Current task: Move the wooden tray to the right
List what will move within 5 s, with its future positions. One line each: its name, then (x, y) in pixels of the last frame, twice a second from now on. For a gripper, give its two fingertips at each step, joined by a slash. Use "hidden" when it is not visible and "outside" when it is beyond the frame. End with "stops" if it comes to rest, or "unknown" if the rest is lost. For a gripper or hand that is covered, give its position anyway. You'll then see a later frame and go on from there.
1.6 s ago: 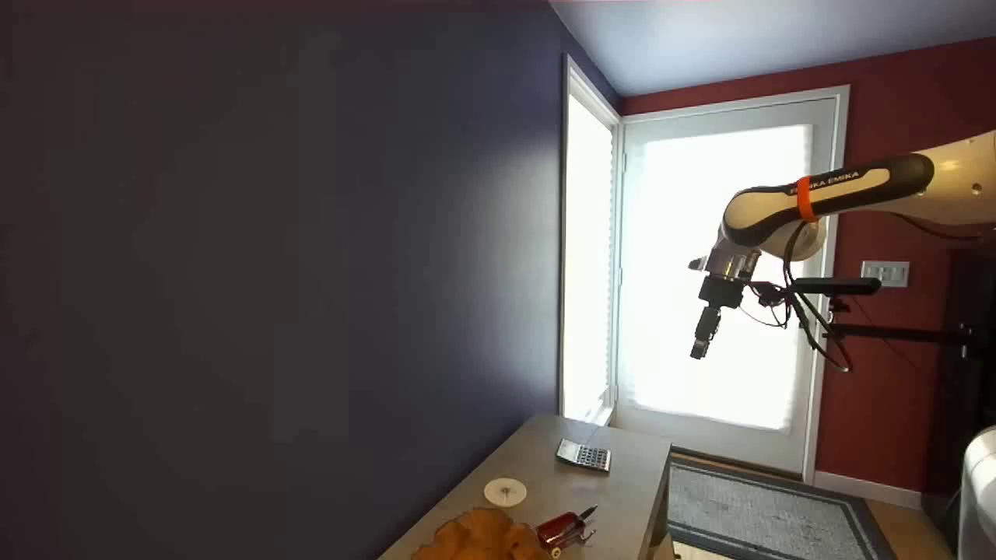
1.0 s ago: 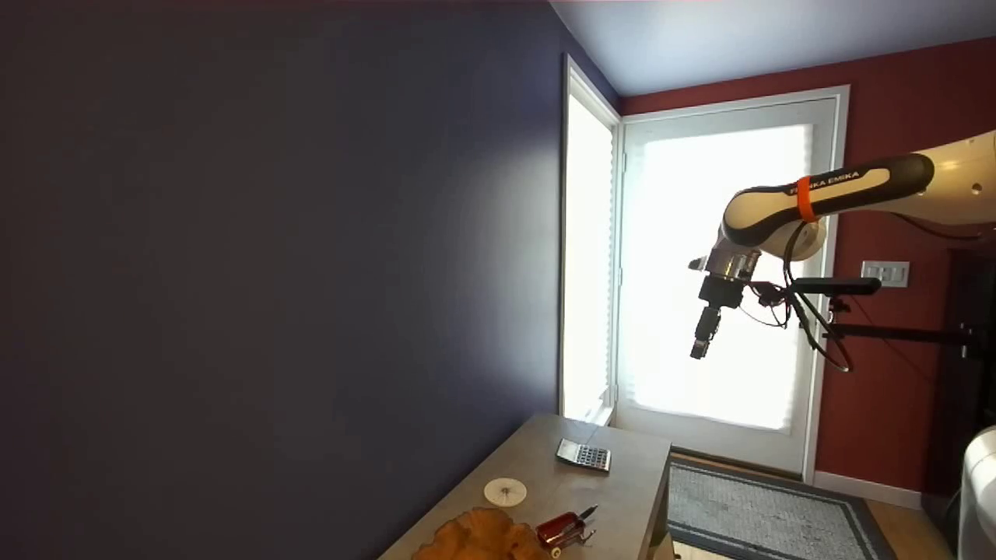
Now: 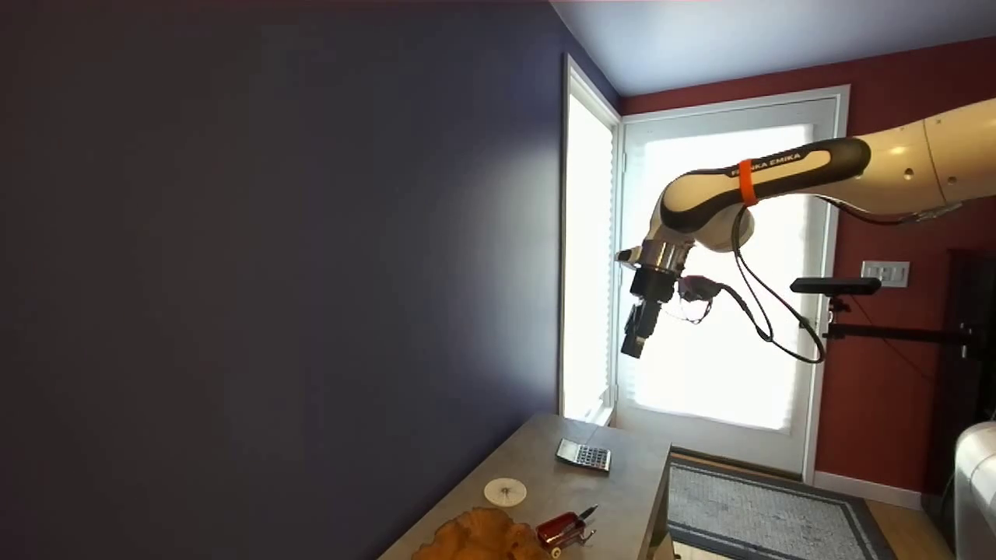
gripper: (628, 355)/(635, 358) (583, 386)/(590, 385) (560, 440)/(556, 443) (559, 443)/(554, 446) (548, 460)/(542, 460) (533, 493)/(522, 491) (519, 508)/(507, 506) (510, 519)/(498, 516) (503, 528)/(495, 526) (500, 519)/(494, 517) (495, 525)/(490, 522)

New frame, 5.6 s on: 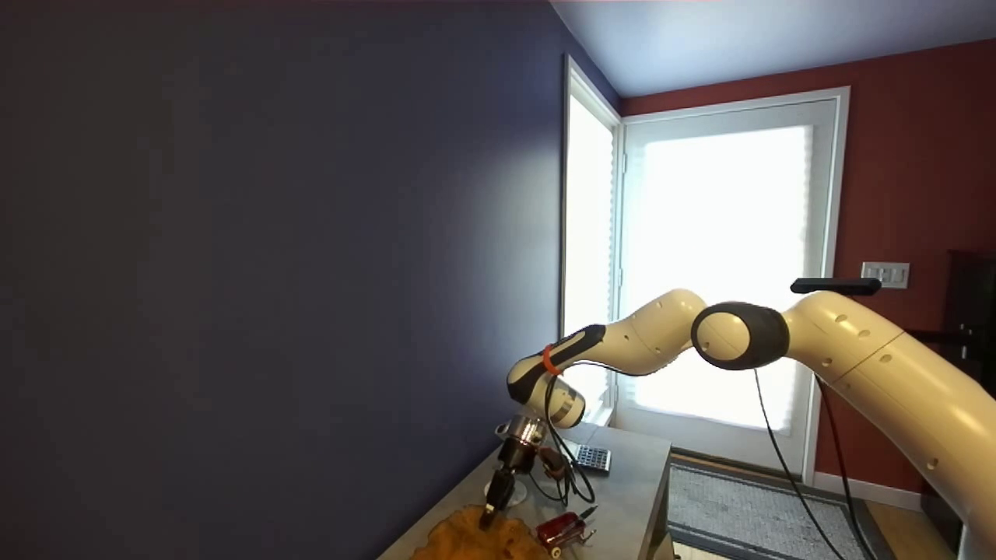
wooden tray: (478, 549) (482, 547) (498, 544) (508, 530) (528, 506) (547, 484) (553, 481) (560, 478) (573, 446) (586, 413) (590, 408)
gripper: (489, 529)/(486, 527) (489, 525)/(489, 524) (502, 523)/(502, 522) (513, 507)/(512, 505) (541, 480)/(541, 478) (576, 475)/(575, 472) (587, 476)/(586, 473) (596, 472)/(594, 470) (618, 442)/(617, 439) (632, 426)/(631, 423) (635, 423)/(633, 421)

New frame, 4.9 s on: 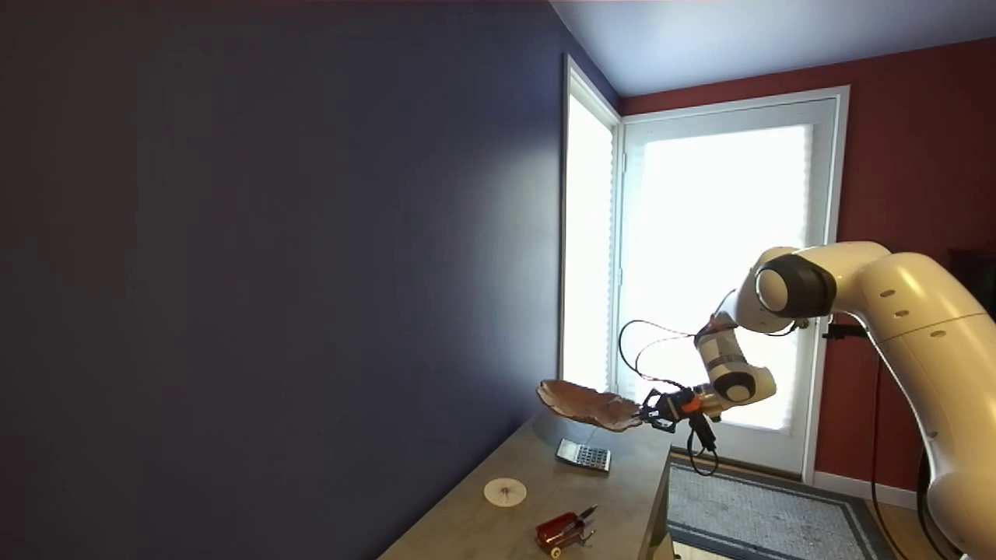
wooden tray: (590, 406) (595, 417) (596, 417) (594, 420) (591, 424) (587, 426) (584, 431) (581, 435) (580, 436) (585, 431) (583, 428)
silver calculator: (584, 456) (584, 456) (584, 456) (584, 456) (584, 456) (584, 456) (588, 461) (601, 468) stops
gripper: (634, 422)/(633, 419) (641, 433)/(639, 430) (640, 432)/(639, 429) (637, 435)/(636, 432) (634, 438)/(633, 435) (631, 439)/(630, 437) (630, 443)/(628, 441) (628, 446)/(627, 444) (625, 448)/(623, 446) (632, 442)/(630, 440) (629, 441)/(627, 439)

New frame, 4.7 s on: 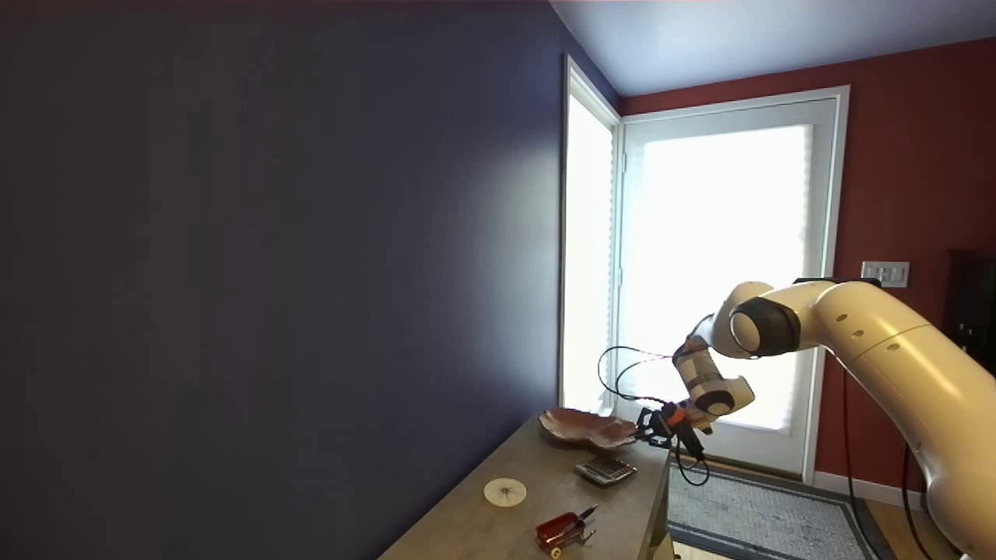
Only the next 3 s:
gripper: (633, 442)/(631, 439) (626, 441)/(624, 438) (617, 438)/(615, 434) (618, 438)/(609, 424) (629, 439)/(613, 417) (649, 430)/(629, 409) (672, 417)/(651, 404)

